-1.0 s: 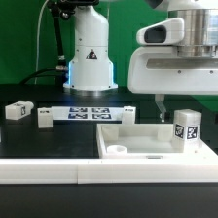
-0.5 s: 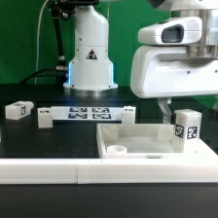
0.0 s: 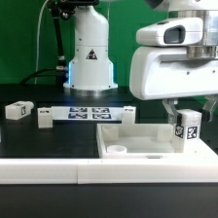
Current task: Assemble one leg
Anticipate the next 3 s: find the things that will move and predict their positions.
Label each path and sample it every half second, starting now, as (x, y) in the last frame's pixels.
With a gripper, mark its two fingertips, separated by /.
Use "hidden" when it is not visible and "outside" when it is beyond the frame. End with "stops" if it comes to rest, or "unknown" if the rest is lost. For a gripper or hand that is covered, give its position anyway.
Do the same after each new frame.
gripper: (179, 124)/(202, 121) (182, 123)/(198, 122) (180, 122)/(198, 123) (179, 122)/(198, 124) (180, 122)/(196, 125) (184, 121)/(194, 125) (180, 120)/(199, 128)

